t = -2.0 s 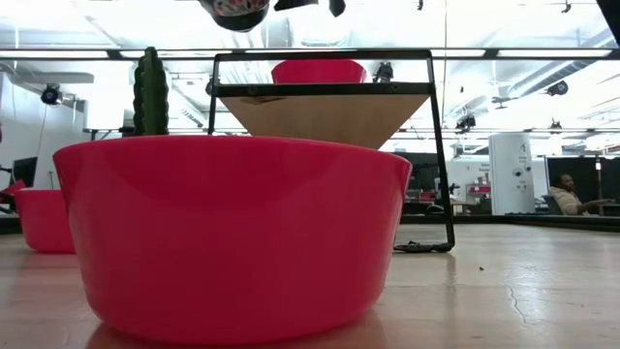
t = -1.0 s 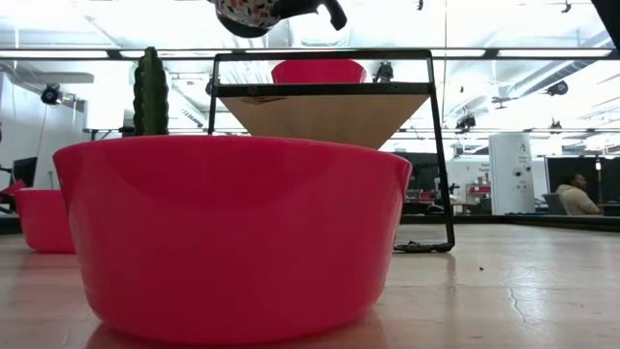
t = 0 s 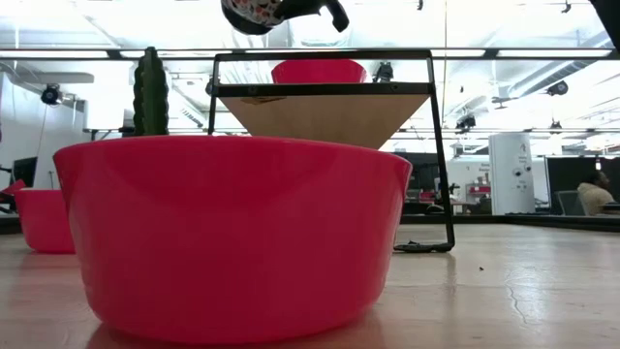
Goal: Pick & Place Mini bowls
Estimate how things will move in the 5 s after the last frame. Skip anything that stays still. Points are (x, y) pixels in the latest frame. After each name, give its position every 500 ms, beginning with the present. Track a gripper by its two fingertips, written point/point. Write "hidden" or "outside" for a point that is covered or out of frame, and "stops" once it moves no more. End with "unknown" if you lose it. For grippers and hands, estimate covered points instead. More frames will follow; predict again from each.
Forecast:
floral patterned mini bowl: (255, 8) (260, 10) (301, 47) hidden hidden hidden hidden hidden hidden hidden hidden
robot's left gripper: outside outside outside outside outside outside outside outside (220, 1)/outside (213, 18)/(228, 4) (136, 95)/(155, 85)
robot's right gripper: (275, 12)/(275, 12) (281, 16)/(281, 16) (322, 51)/(322, 51) (346, 72)/(347, 72) (348, 82)/(348, 82) (348, 101)/(349, 101) (346, 111)/(346, 111) (336, 97)/(345, 104) (335, 87)/(344, 95) (335, 84)/(344, 92) (325, 50)/(331, 58)

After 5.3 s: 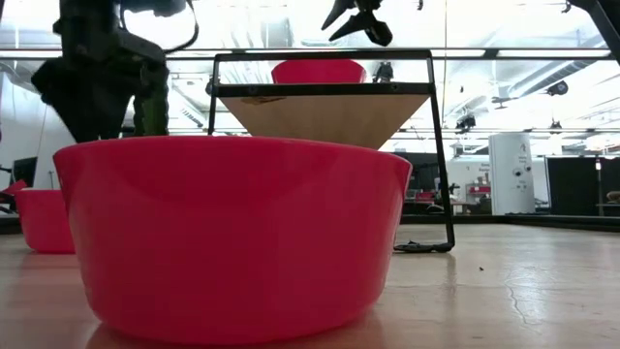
red plastic mini bowl: (66, 220) (66, 220) (80, 200) (116, 149) (152, 98) (182, 50) (199, 13) (204, 5) (210, 1) (217, 2) (225, 0)
robot's left gripper: (90, 146)/(111, 137) (70, 189)/(95, 179) (56, 221)/(71, 216) (84, 216)/(84, 216) (116, 147)/(116, 146) (172, 59)/(172, 59) (177, 20)/(177, 20) outside outside outside outside
robot's right gripper: (322, 30)/(328, 39) (319, 24)/(324, 33) (318, 23)/(323, 32) (317, 22)/(322, 30) (316, 16)/(321, 24) outside/(307, 5) outside outside outside outside outside

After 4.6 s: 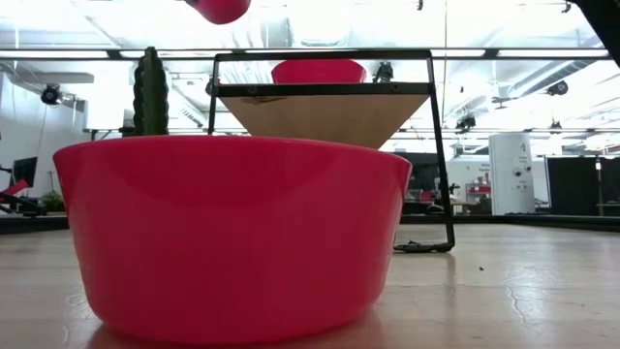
red plastic mini bowl: (219, 2) (227, 0) (239, 0) (249, 8) (272, 7) (305, 1) (314, 18) (321, 36) (323, 61) (316, 69) (316, 70)
robot's right gripper: outside outside outside (268, 10)/(268, 11) (288, 15)/(288, 15) (322, 5)/(322, 5) (336, 22)/(336, 22) (338, 64)/(338, 64) (335, 85)/(335, 85) (323, 74)/(330, 82) (315, 32)/(323, 47)

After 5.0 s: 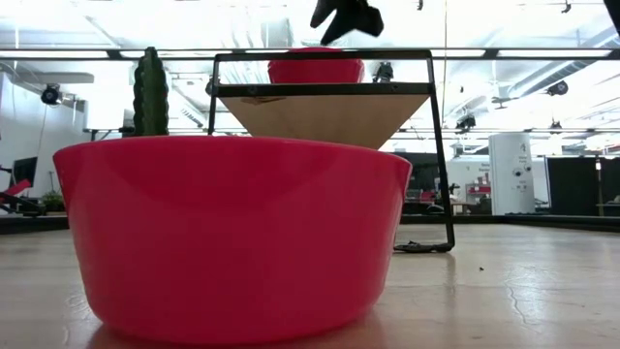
red plastic mini bowl: (232, 237) (232, 237) (232, 237) (232, 237) (229, 201) hidden hidden hidden hidden hidden (294, 0)
robot's left gripper: outside outside (163, 23)/outside (146, 164)/(201, 123) (139, 217)/(171, 199) (229, 56)/(230, 56) outside outside outside outside outside
robot's right gripper: (315, 32)/(323, 47) outside/(343, 0) outside outside outside outside outside outside outside outside outside

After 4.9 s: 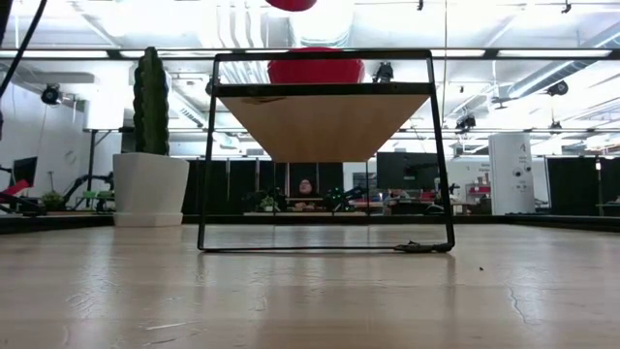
red plastic mini bowl: (291, 0) (308, 0) (328, 2) (327, 13) (325, 24) (323, 39) (325, 55) (325, 65) stops
robot's right gripper: outside outside (341, 13)/(341, 13) (352, 41)/(352, 41) (349, 53)/(349, 54) (342, 73)/(343, 74) (349, 83)/(349, 83) (333, 60)/(345, 75) (313, 38)/(316, 42) (299, 11)/(299, 11) outside

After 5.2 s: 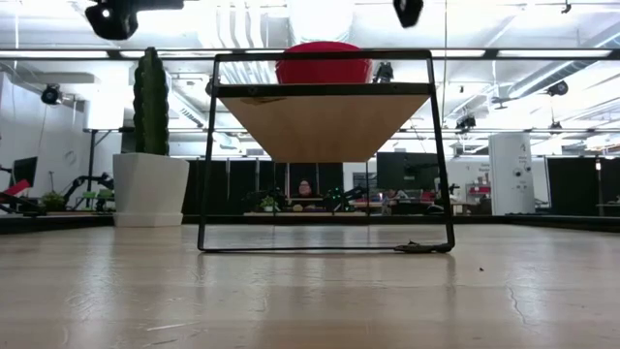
robot's left gripper: outside (179, 27)/(179, 27) (165, 44)/(165, 44) (154, 60)/(154, 60) (150, 64)/(150, 64) stops
robot's right gripper: outside (404, 31)/(404, 31) (439, 37)/(439, 37) (467, 47)/(467, 48) (478, 51)/(478, 51) (474, 78)/(474, 78) (475, 92)/(475, 92) stops

